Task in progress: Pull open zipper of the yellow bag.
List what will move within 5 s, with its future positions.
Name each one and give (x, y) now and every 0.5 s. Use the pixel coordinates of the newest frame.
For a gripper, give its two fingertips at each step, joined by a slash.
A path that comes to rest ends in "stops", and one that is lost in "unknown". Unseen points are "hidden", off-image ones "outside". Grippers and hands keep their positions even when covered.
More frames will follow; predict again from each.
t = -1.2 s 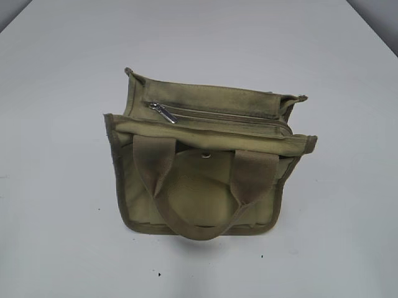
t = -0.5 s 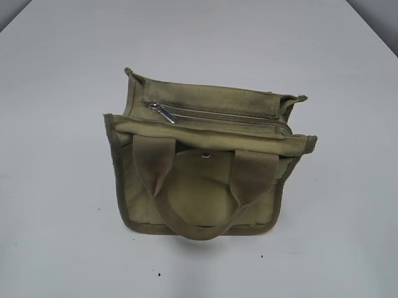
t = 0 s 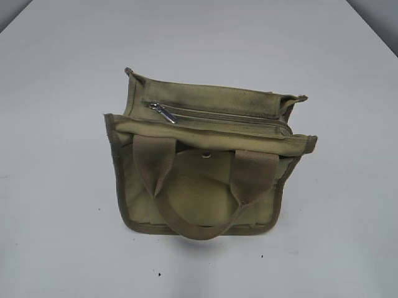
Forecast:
olive-yellow canvas bag: (205, 156) (205, 156) (205, 156) (205, 156) (206, 156) (207, 156) (207, 156) (211, 155) (214, 153) (210, 154) (206, 155)
robot's left gripper: outside outside outside (123, 98)/(142, 82) (154, 100)/(171, 86) (168, 85)/(169, 84) (168, 87)/(170, 86) (172, 85)/(173, 84) (170, 78)/(171, 78) (161, 80)/(170, 73) (18, 45)/(46, 43)
robot's right gripper: outside outside outside/(357, 30) (291, 118)/(316, 91) (187, 102)/(206, 75) (155, 113)/(167, 93) (171, 123)/(174, 116) (212, 117)/(212, 117) (327, 101)/(327, 101) (333, 124)/(342, 121) outside

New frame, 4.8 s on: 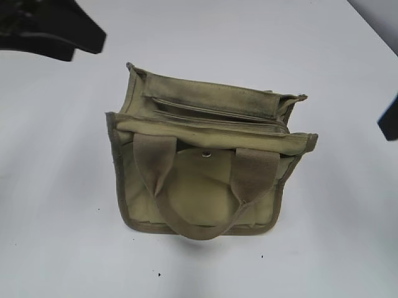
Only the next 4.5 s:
robot's left gripper: (85, 48)/(110, 43) outside outside stops
robot's right gripper: (384, 134)/outside outside stops

